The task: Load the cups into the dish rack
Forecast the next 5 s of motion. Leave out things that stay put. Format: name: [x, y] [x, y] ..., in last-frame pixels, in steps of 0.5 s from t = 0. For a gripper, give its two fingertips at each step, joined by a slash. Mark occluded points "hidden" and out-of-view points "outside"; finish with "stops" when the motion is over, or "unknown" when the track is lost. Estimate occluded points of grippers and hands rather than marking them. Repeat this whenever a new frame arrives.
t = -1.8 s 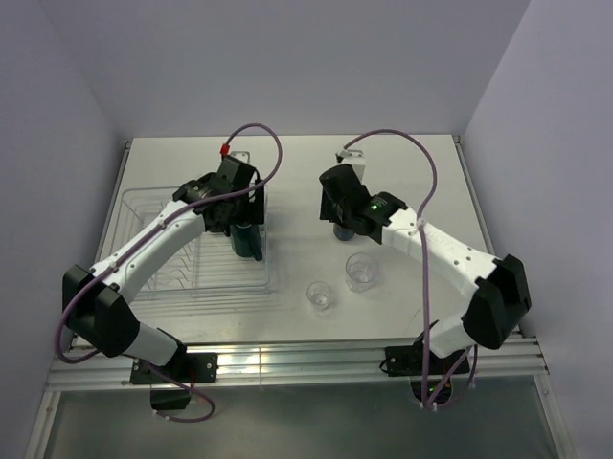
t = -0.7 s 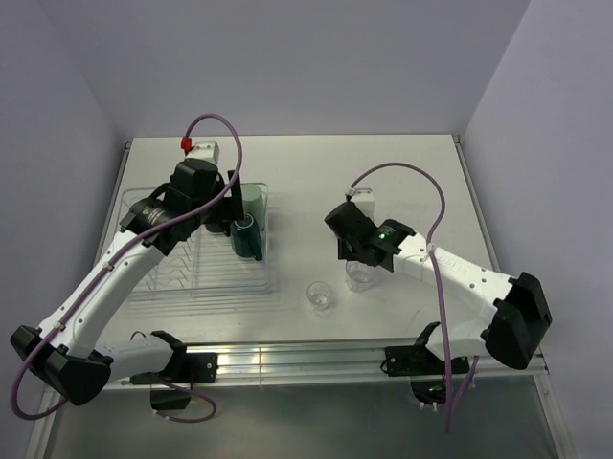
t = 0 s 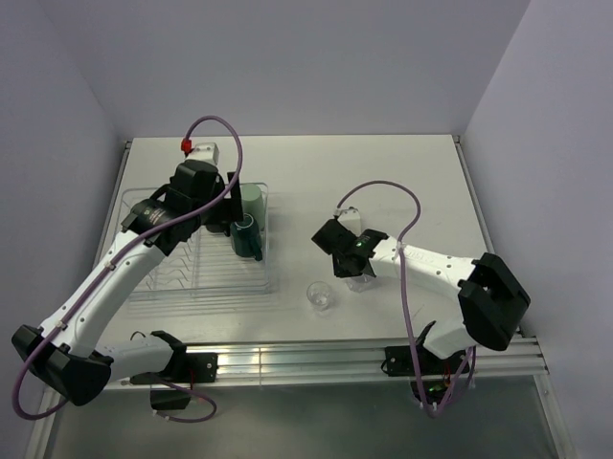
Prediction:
large clear glass: [361, 272] [332, 246] [303, 220] [287, 202] [288, 199] [288, 201] [283, 204] [278, 205] [273, 204] stops
robot's left gripper: [203, 208]/[239, 206] [212, 208]/[247, 206] [259, 201]/[279, 208] [265, 199]/[280, 207] [268, 194]/[280, 205] [265, 198]/[276, 210] [266, 202]/[274, 215] [270, 207]/[274, 218] [270, 209]/[273, 218] [267, 209]/[272, 218] [264, 209]/[271, 216]
robot's right gripper: [345, 269]/[348, 269] [338, 241]/[338, 241] [287, 210]/[287, 210] [284, 201]/[284, 201] [291, 194]/[291, 194] [292, 198]/[292, 198] [291, 204]/[291, 204] [283, 204]/[283, 204] [279, 203]/[279, 203] [276, 203]/[276, 203] [282, 203]/[286, 202]

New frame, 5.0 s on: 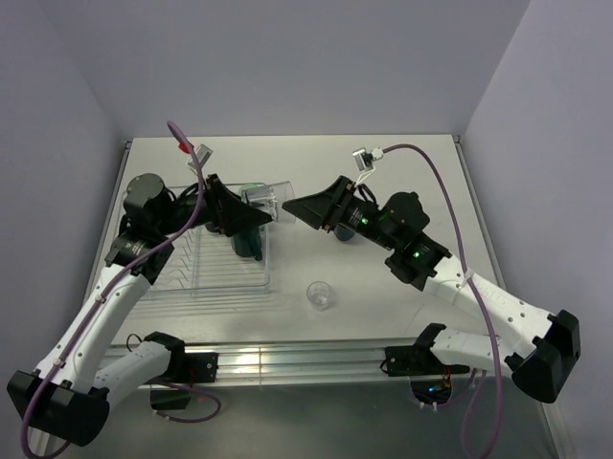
large clear glass: [269, 203] [234, 212] [199, 221] [201, 231] [207, 238] stops
robot's left gripper: [263, 209]/[270, 215] [220, 195]/[240, 194] [180, 233]/[209, 228] [183, 244]/[211, 240] [191, 248]/[218, 245] [194, 248]/[221, 245] [194, 249]/[221, 247] [192, 248]/[221, 245] [187, 230]/[218, 225] [186, 203]/[218, 196] [188, 207]/[220, 201]
robot's right gripper: [283, 203]/[287, 202] [314, 200]/[325, 203] [319, 205]/[334, 208] [316, 209]/[331, 211] [312, 209]/[327, 211] [308, 209]/[323, 211] [306, 213]/[321, 214] [305, 212]/[320, 214] [321, 208]/[335, 210] [339, 213]/[351, 215] [334, 215]/[345, 216]

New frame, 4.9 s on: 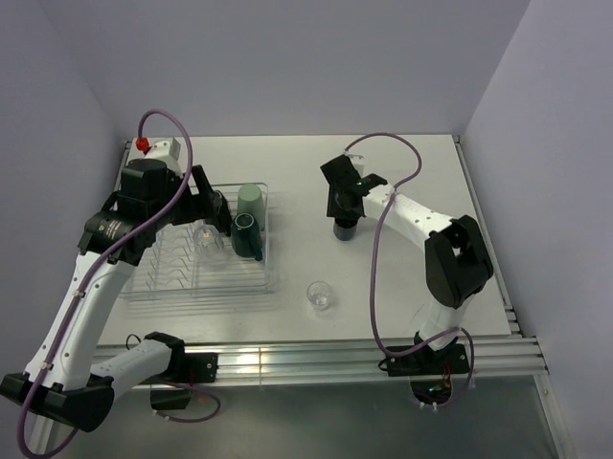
dark blue mug: [345, 227] [345, 227] [334, 217] [303, 208] [281, 217] [271, 218] [269, 219] [266, 219] [256, 222] [224, 235] [215, 253]
robot's left gripper: [188, 206]/[219, 200] [189, 211]/[221, 205] [201, 216]/[231, 210] [241, 209]/[262, 208] [253, 208]/[268, 210] [264, 217]/[273, 221] [264, 217]/[271, 221] [258, 218]/[268, 220] [246, 220]/[260, 220] [206, 239]/[229, 233] [198, 259]/[223, 254]
robot's right gripper: [335, 214]/[346, 215] [333, 220]/[341, 221] [333, 220]/[333, 220] [298, 206]/[298, 206] [286, 210]/[286, 210] [274, 214]/[274, 214] [271, 213]/[271, 213] [272, 211]/[272, 212] [278, 209]/[281, 210] [305, 204]/[317, 207] [314, 209]/[327, 212]

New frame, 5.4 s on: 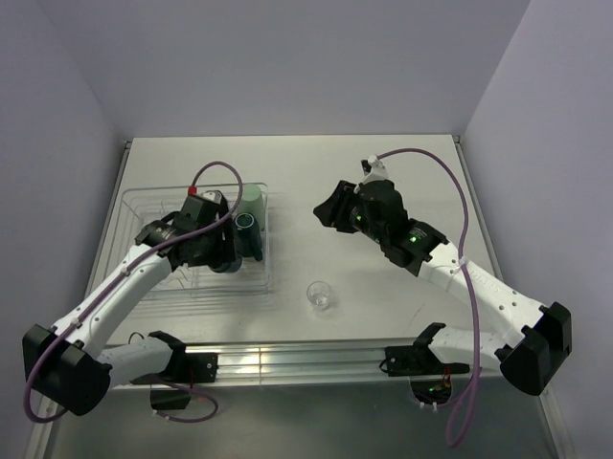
dark blue mug: [225, 257] [233, 260] [239, 263] stops
robot's left gripper: [210, 260]/[235, 257] [221, 264]/[246, 263] [227, 266]/[251, 266] [229, 262]/[254, 262] [230, 262]/[255, 261] [228, 270]/[255, 270] [225, 269]/[256, 268] [225, 247]/[258, 245] [214, 218]/[249, 214] [210, 217]/[245, 212] [209, 218]/[244, 213]
robot's right gripper: [316, 210]/[328, 212] [316, 211]/[329, 213] [317, 214]/[330, 216] [317, 215]/[330, 217] [317, 216]/[330, 217] [317, 217]/[330, 219] [317, 219]/[330, 220] [317, 233]/[331, 234] [305, 288]/[315, 286] [305, 297]/[315, 295] [309, 299]/[309, 299]

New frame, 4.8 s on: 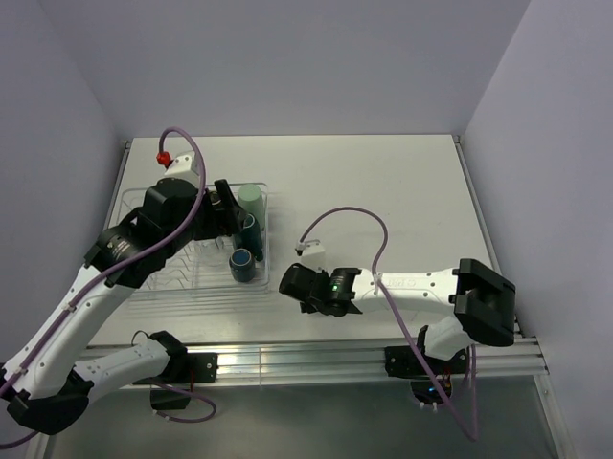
small clear glass: hidden hidden [301, 229] [286, 221] [281, 215] [282, 208] [284, 213] [280, 216] [277, 218] [272, 219] [239, 221]
robot's left gripper: [210, 217]/[245, 212] [208, 218]/[243, 213] [229, 212]/[260, 213] [253, 208]/[277, 213] [262, 208]/[278, 216] [267, 221]/[280, 231] [269, 221]/[282, 229] [271, 221]/[281, 226] [270, 222]/[278, 227] [264, 224]/[274, 226] [225, 219]/[242, 218]
robot's right gripper: [305, 300]/[312, 298] [310, 290]/[310, 290] [306, 226]/[306, 226] [282, 217]/[282, 217] [281, 215]/[281, 215] [287, 202]/[287, 202] [287, 210]/[287, 210] [281, 214]/[281, 214] [280, 214]/[280, 214] [285, 214]/[286, 216] [301, 216]/[308, 219]

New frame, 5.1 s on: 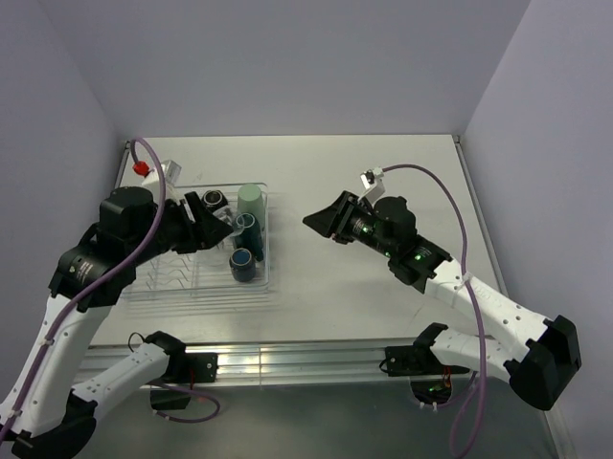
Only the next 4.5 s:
small clear glass: [228, 222] [211, 246] [198, 259] [201, 261] [204, 265] stops
robot's left gripper: [212, 230]/[231, 227] [198, 268]/[220, 262] [192, 269]/[213, 262] [194, 270]/[214, 264] [197, 273]/[217, 267] [198, 275]/[218, 270] [194, 276]/[220, 269] [192, 274]/[220, 266] [188, 247]/[218, 237] [195, 210]/[227, 201]
robot's right gripper: [305, 218]/[313, 221] [310, 224]/[320, 225] [309, 225]/[319, 226] [309, 226]/[319, 227] [309, 228]/[319, 228] [309, 231]/[319, 231] [308, 232]/[318, 232] [308, 233]/[317, 233] [308, 233]/[318, 233] [321, 222]/[343, 222]

